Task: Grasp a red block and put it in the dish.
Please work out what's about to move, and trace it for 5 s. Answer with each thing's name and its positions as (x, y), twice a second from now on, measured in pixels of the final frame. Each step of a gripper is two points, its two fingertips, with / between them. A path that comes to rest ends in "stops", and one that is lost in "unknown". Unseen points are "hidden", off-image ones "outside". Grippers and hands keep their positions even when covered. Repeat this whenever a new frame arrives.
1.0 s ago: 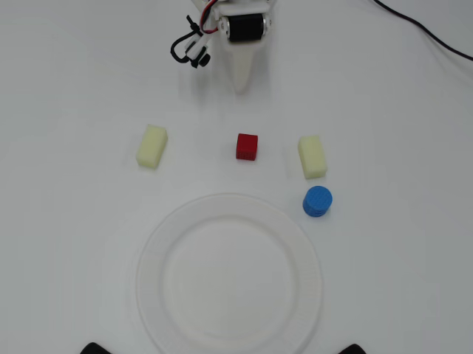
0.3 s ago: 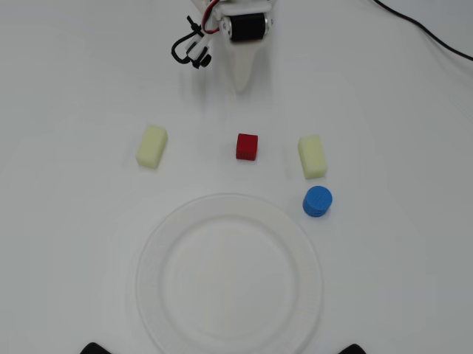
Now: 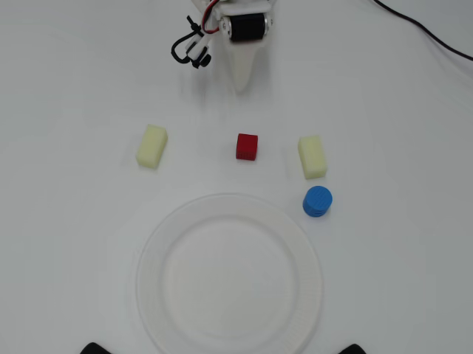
red block: (247, 147) (247, 147) (247, 147) (247, 147) (247, 147) (239, 147) (226, 163) (223, 205) (220, 247) (205, 246) (205, 246)
white robot gripper: (240, 92)/(239, 91) (227, 91)/(225, 89) (242, 100)/(242, 97) (259, 152)/(253, 121) (255, 170)/(251, 141) (243, 164)/(241, 145) (230, 180)/(229, 162) (228, 223)/(226, 203) (225, 266)/(224, 244) (217, 267)/(217, 237) (221, 248)/(220, 218)

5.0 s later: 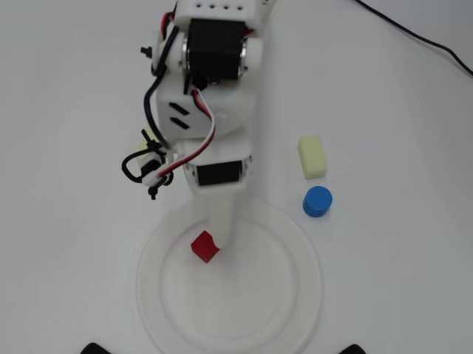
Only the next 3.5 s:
white robot gripper: (221, 248)/(220, 218) (255, 149)/(251, 122) (230, 104)/(225, 83) (234, 110)/(226, 93) (233, 93)/(232, 92) (242, 95)/(241, 93) (251, 96)/(250, 94) (256, 97)/(255, 94)

